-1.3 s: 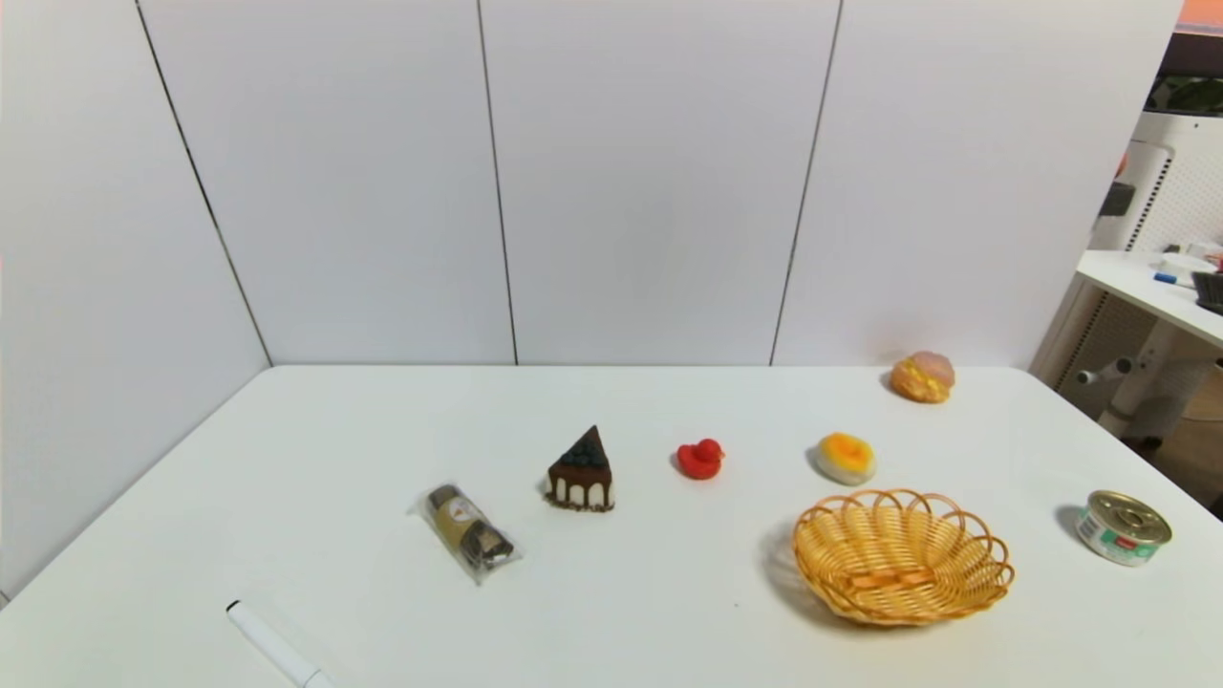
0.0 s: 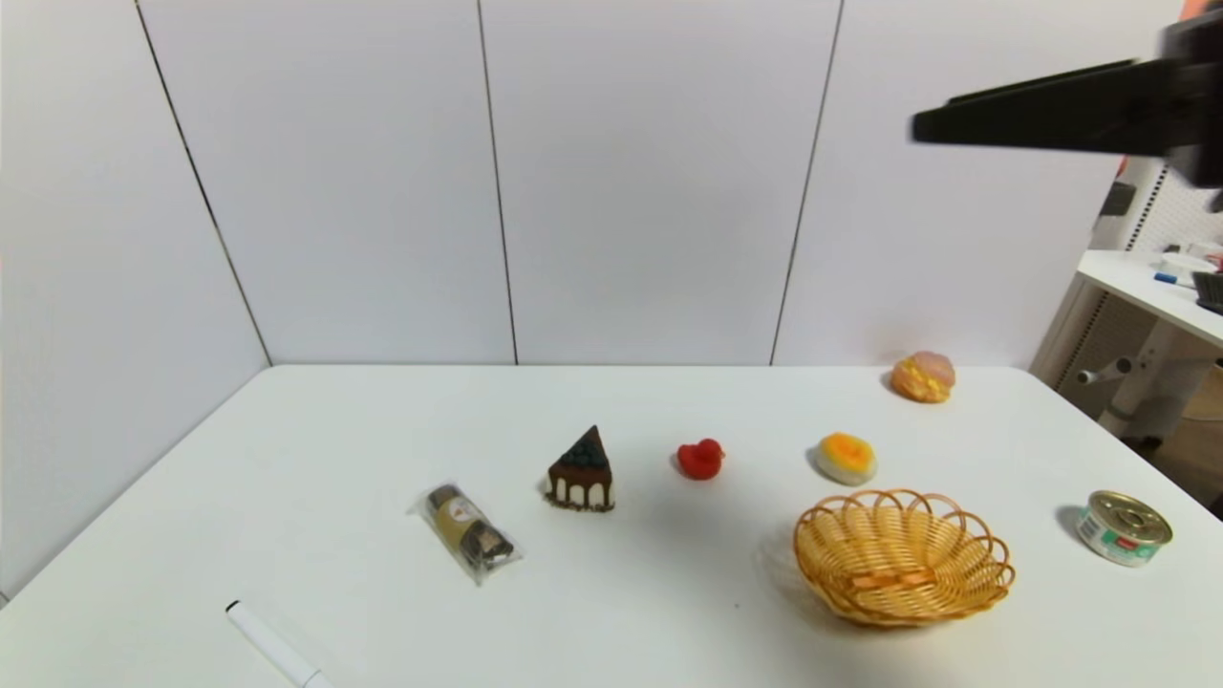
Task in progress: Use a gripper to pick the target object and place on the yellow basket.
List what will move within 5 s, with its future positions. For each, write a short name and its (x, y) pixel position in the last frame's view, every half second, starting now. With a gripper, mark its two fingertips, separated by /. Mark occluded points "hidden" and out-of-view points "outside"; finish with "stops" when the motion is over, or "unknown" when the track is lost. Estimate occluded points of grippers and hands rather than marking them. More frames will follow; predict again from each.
chocolate cake slice: (581, 472) (581, 472) (581, 472) (581, 472) (581, 472) (581, 472) (583, 474) (593, 464) (655, 454) (842, 485) (966, 524)
robot's right gripper: (913, 121)/(952, 102) (627, 359)/(705, 329) (561, 450)/(656, 428) (552, 459)/(646, 453) (530, 443)/(619, 439) (539, 462)/(625, 454) (552, 468)/(609, 462) (577, 471)/(613, 466) (613, 425)/(653, 421) (806, 429)/(855, 429) (961, 511)/(1021, 519)

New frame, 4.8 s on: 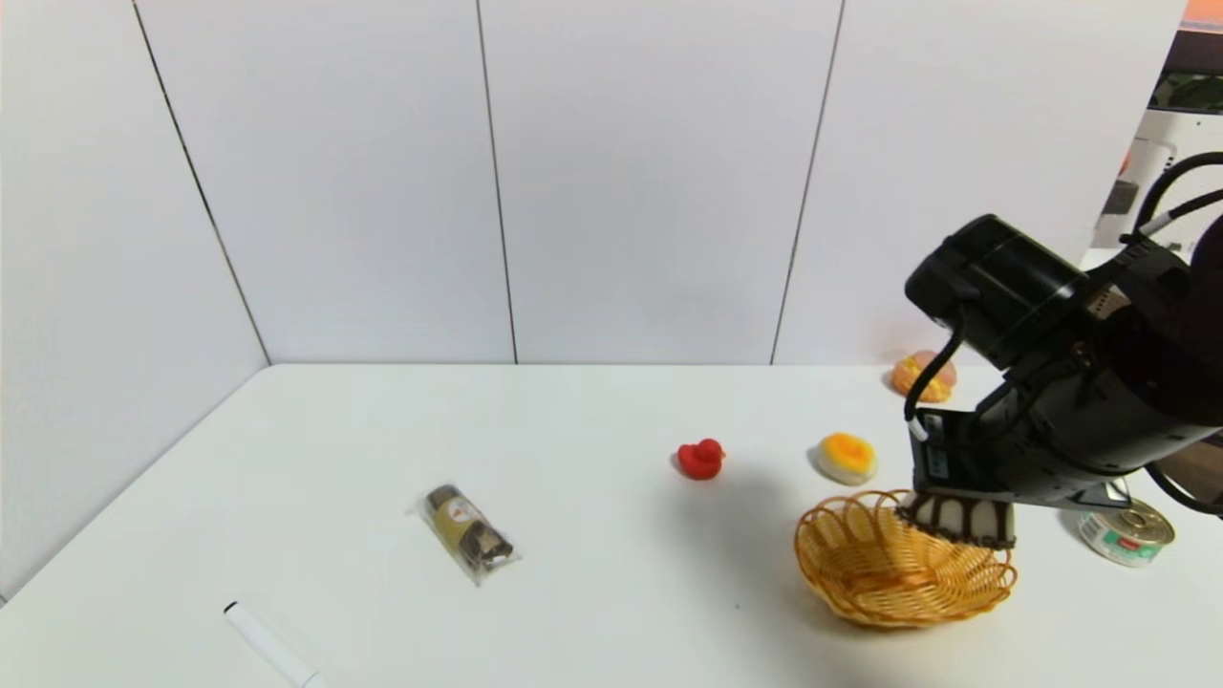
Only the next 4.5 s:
chocolate cake slice: (954, 505) (980, 550) (942, 545) (912, 556) (890, 564) stops
robot's right gripper: (928, 485)/(985, 491) (958, 534)/(1018, 544) (913, 528)/(966, 539) (900, 550)/(992, 566) (908, 523)/(1029, 536) (1107, 607)/(1221, 586) outside outside outside unknown

